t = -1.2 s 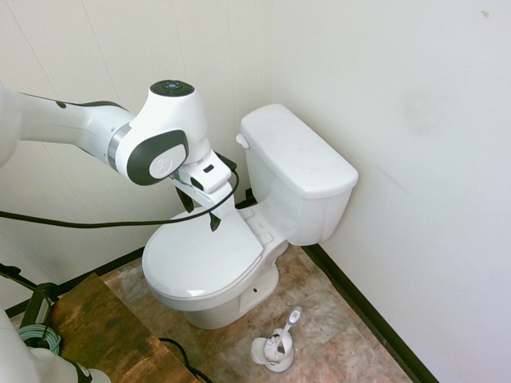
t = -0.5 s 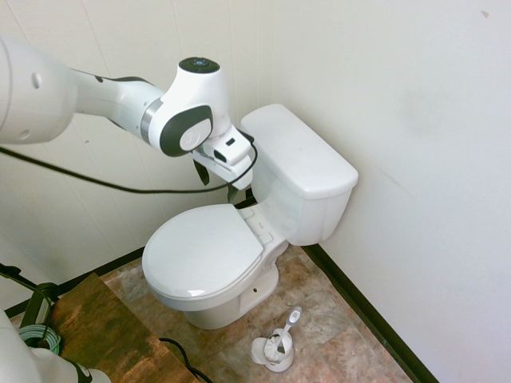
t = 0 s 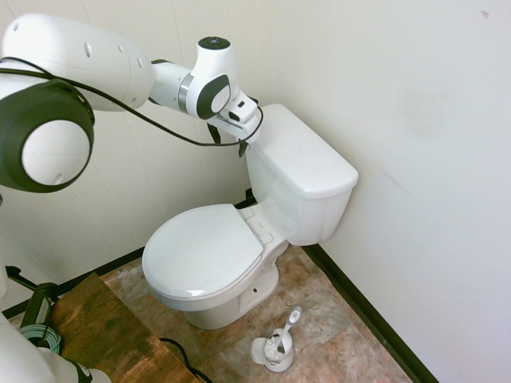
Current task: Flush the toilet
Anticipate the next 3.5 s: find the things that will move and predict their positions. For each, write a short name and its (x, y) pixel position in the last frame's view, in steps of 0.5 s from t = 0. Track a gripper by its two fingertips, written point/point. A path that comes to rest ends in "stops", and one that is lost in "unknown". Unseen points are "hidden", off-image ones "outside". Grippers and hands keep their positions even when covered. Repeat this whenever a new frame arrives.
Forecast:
robot gripper: (219, 145)/(240, 157) (226, 140)/(242, 148) (232, 135)/(243, 140) (236, 135)/(241, 137) (238, 138)/(239, 139) (237, 143)/(239, 144) (236, 141)/(238, 142) (233, 137)/(236, 139)

